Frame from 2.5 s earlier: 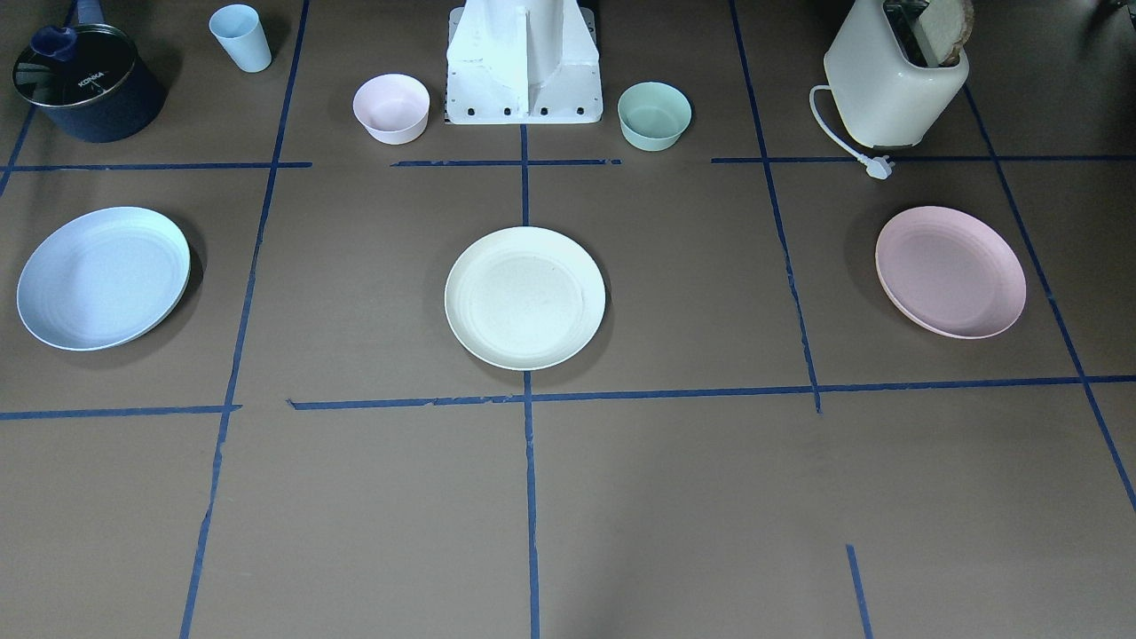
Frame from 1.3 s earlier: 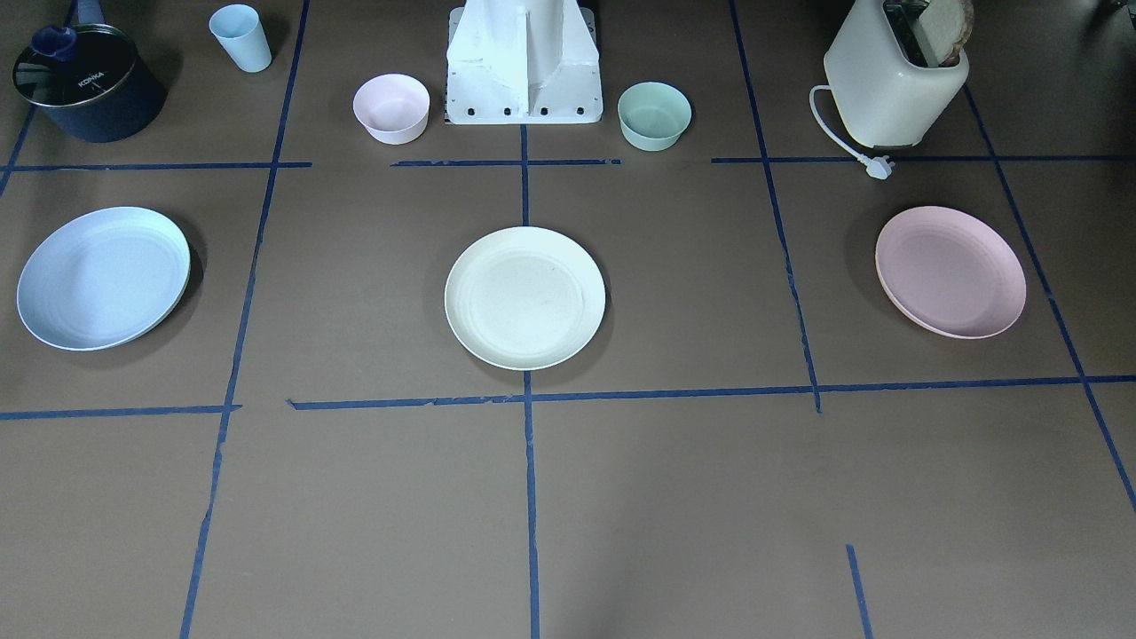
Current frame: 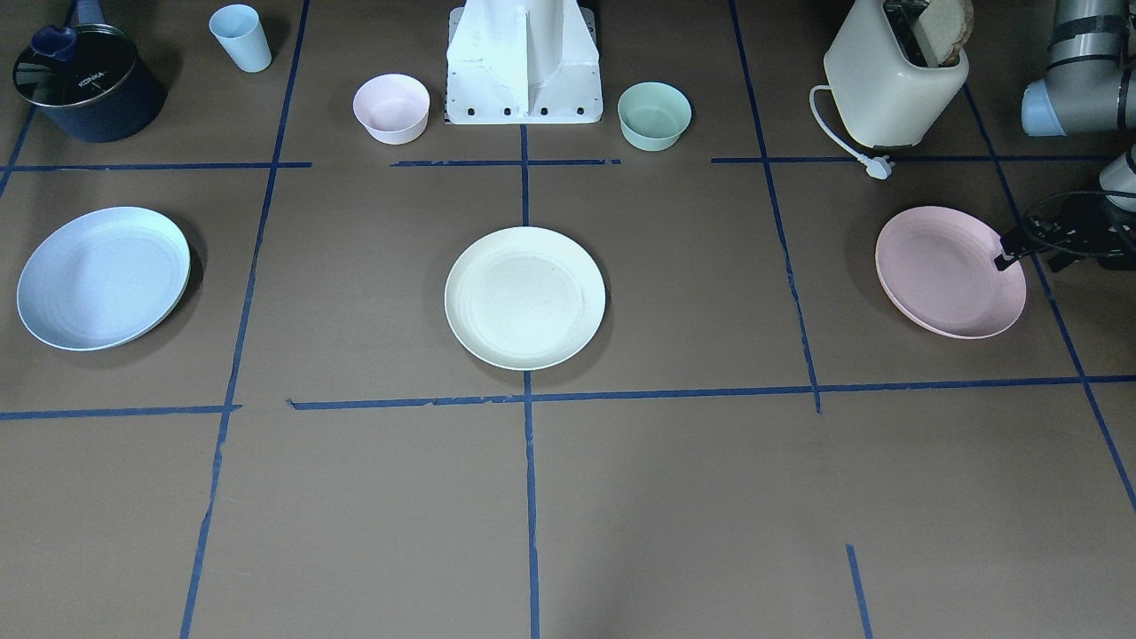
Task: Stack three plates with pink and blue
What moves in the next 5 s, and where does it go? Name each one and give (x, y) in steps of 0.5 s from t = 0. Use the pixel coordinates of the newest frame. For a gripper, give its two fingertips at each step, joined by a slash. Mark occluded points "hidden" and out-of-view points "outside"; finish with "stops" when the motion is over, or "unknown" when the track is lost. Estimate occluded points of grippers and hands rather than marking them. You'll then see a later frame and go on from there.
pink plate: (950, 272) (949, 271) (911, 272) (806, 285) (694, 292) (572, 288) (530, 291) (522, 296) stops
robot's left gripper: (1046, 269)/(995, 267) (1021, 271)/(996, 270) (990, 265)/(987, 265) (922, 268)/(920, 268) (740, 289)/(738, 289) (626, 278)/(623, 278) (598, 269)/(585, 269) (696, 277)/(642, 276) (936, 244)/(872, 233) outside/(1095, 174) outside

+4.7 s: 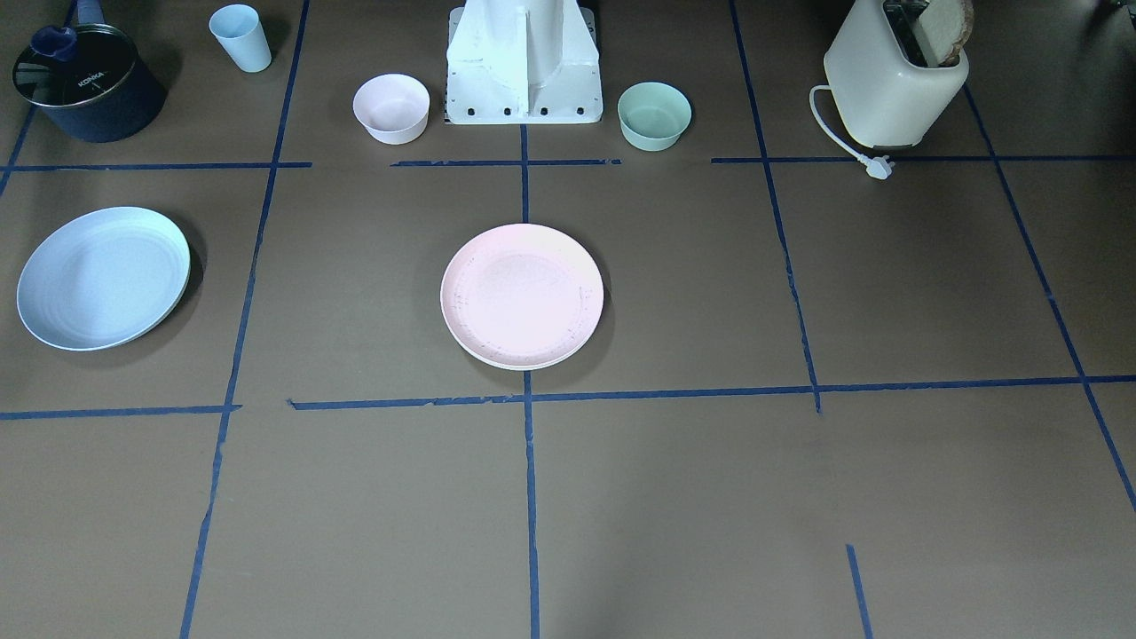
light blue plate: (103, 277) (103, 277) (103, 277) (114, 278) (167, 284) (219, 289) (358, 277) (495, 264) (515, 269) (518, 280) (521, 290)
robot's right gripper: outside outside (53, 283)/outside (55, 288)/(27, 292) (61, 280)/(57, 281) (144, 293)/(141, 294) (316, 284)/(313, 284) (422, 261)/(420, 261) (442, 262)/(439, 262) (449, 271)/(446, 271) (443, 282)/(407, 283)

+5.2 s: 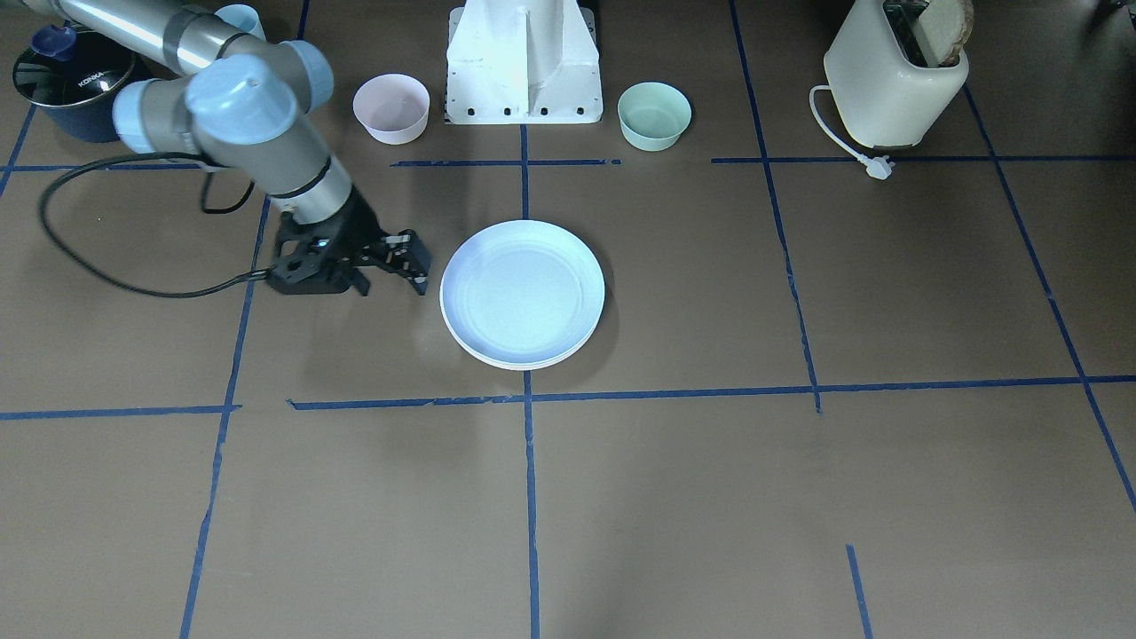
robot's right gripper: (421, 291)/(373, 293) (194, 335)/(117, 348) outside outside stops

